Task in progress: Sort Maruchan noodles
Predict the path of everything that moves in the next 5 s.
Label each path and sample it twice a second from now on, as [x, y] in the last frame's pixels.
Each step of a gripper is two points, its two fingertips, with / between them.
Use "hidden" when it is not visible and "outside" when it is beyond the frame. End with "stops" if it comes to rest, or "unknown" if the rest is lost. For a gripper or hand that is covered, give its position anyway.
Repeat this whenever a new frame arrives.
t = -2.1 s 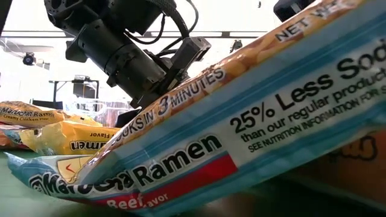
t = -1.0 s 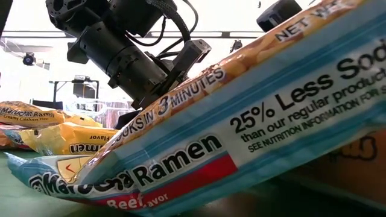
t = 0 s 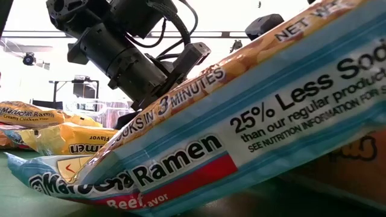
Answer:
robot's left gripper: [201, 145]/[206, 140] [203, 144]/[208, 139] [205, 141]/[210, 136] [215, 111]/[220, 104] [216, 84]/[221, 77] [215, 67]/[219, 60] [215, 77]/[218, 72] [209, 78]/[212, 73] [190, 71]/[193, 68] [167, 64]/[169, 61] [166, 65]/[168, 63]
robot's right gripper: [241, 125]/[261, 144] [243, 127]/[257, 141] [246, 129]/[256, 139] [248, 125]/[256, 134] [255, 101]/[261, 109] [255, 64]/[259, 71] [249, 58]/[252, 62] [242, 64]/[244, 66] [231, 80]/[233, 79] [223, 84]/[223, 84] [219, 99]/[219, 99]

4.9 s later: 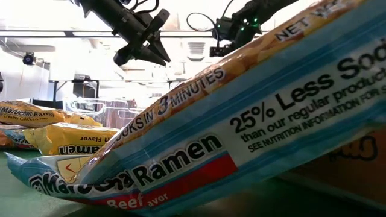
robot's left gripper: [166, 64]/[169, 62] [164, 67]/[167, 65] [161, 69]/[164, 67] [161, 69]/[164, 67] [161, 69]/[164, 67] [161, 70]/[164, 68] [163, 70]/[166, 68] [170, 73]/[173, 70] [173, 60]/[176, 56] [165, 34]/[168, 28] [165, 27]/[168, 21]
robot's right gripper: [220, 97]/[220, 96] [220, 108]/[219, 108] [220, 108]/[218, 108] [219, 108]/[218, 107] [218, 115]/[216, 113] [215, 110]/[214, 107] [214, 88]/[217, 88] [231, 89]/[235, 92] [270, 78]/[271, 81] outside outside

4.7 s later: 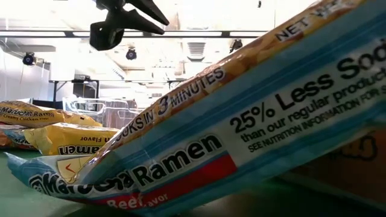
blue beef ramen packet: [232, 118] [232, 118] [232, 118] [224, 129] [215, 142] [212, 139] stops
robot's left gripper: [164, 31]/[167, 25] [166, 26]/[169, 20] [166, 26]/[169, 20] [166, 27]/[169, 20] [168, 32]/[171, 26] [168, 39]/[171, 34] [168, 41]/[171, 35] [170, 48]/[173, 43] [174, 64]/[177, 59] [174, 59]/[178, 53] [174, 60]/[178, 55]
robot's right gripper: outside outside outside outside [370, 166]/[360, 161] [276, 150]/[275, 147] [245, 133]/[244, 133] [237, 119]/[247, 125] [235, 131]/[246, 135] [238, 145]/[245, 146] [228, 113]/[231, 115]

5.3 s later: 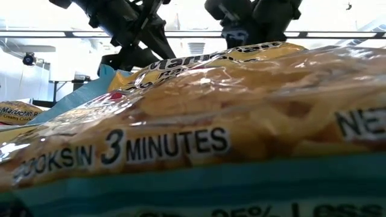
robot's left gripper: [175, 75]/[179, 70] [176, 80]/[180, 75] [176, 79]/[181, 74] [177, 79]/[181, 73] [177, 80]/[181, 75] [188, 90]/[192, 85] [208, 93]/[213, 86] [206, 101]/[218, 83] [212, 100]/[226, 78] [218, 115]/[232, 94] [218, 127]/[231, 110]
robot's right gripper: [226, 102]/[236, 109] [250, 145]/[262, 149] [257, 112]/[265, 118] [289, 150]/[295, 152] [274, 130]/[280, 134] [278, 164]/[283, 164] [279, 169]/[284, 168] [278, 168]/[282, 168] [273, 167]/[278, 167] [272, 167]/[275, 166] [265, 163]/[268, 162]

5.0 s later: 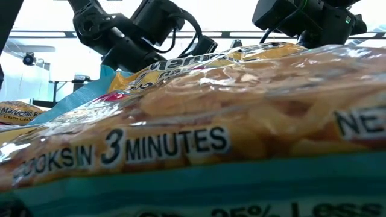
yellow creamy chicken ramen packet: hidden hidden hidden [211, 56] [194, 34] [186, 9] hidden hidden hidden hidden hidden
robot's left gripper: [218, 127]/[231, 110] [220, 124]/[229, 112] [221, 118]/[229, 106] [203, 64]/[209, 53] [181, 32]/[187, 23] outside outside outside outside outside outside
robot's right gripper: [265, 163]/[268, 162] [275, 162]/[278, 162] [280, 109]/[283, 113] [271, 63]/[275, 71] [237, 26]/[243, 44] outside/[215, 11] outside/[217, 9] outside/[213, 3] outside outside outside

